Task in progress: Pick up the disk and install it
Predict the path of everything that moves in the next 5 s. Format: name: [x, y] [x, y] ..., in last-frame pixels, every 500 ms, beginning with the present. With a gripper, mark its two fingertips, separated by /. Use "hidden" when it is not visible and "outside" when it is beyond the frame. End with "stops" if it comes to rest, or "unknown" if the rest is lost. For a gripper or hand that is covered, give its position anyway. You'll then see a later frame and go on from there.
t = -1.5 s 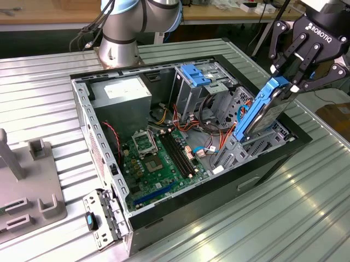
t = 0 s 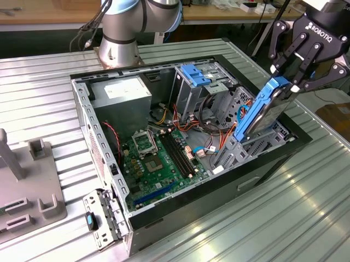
hard disk in blue caddy: [270, 108] [270, 108] [270, 108] [270, 108] [269, 109] [266, 112] [262, 117] [259, 122] [253, 129] [247, 137] [241, 145]
gripper: [272, 85]/[283, 95] [273, 86]/[283, 96] [273, 86]/[283, 96] [273, 86]/[283, 96] [272, 86]/[282, 96] [270, 89]/[279, 99] [265, 96]/[274, 106] [260, 103]/[269, 113] [256, 110]/[264, 120] [252, 116]/[260, 126] [250, 117]/[260, 129]

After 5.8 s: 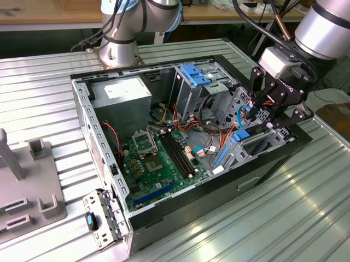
gripper: [252, 116]/[262, 128] [258, 114]/[268, 126] [260, 112]/[270, 123] [255, 109]/[265, 120] [255, 109]/[265, 119] [255, 108]/[265, 119] [255, 108]/[265, 119] [256, 108]/[266, 119] [259, 107]/[269, 118] [268, 104]/[277, 115] [268, 104]/[278, 114]

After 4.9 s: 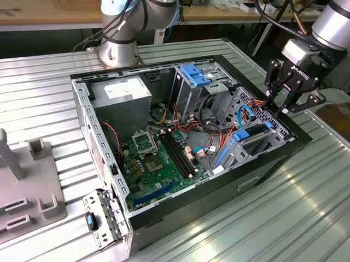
gripper: [268, 104]/[277, 115] [269, 104]/[279, 114] [268, 105]/[280, 114] [268, 105]/[280, 114] [269, 105]/[281, 113] [269, 103]/[281, 111] [270, 104]/[280, 110] [275, 107]/[275, 107] [276, 105]/[277, 105] stops

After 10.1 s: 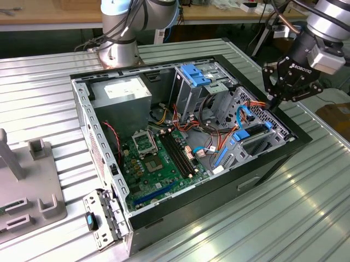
black power connector with colored wires: [268, 106] [265, 107] [262, 108] [262, 108] [261, 108] [261, 108] [260, 108] [258, 110] [258, 111] [258, 114] [257, 117]
gripper: [269, 105]/[272, 107] [265, 107]/[268, 108] [262, 108]/[265, 109] [262, 108]/[265, 109] [261, 108]/[264, 109] [261, 108]/[264, 110] [261, 108]/[264, 110] [259, 109]/[262, 112] [259, 110]/[262, 112] [258, 114]/[261, 116] [259, 118]/[262, 120]

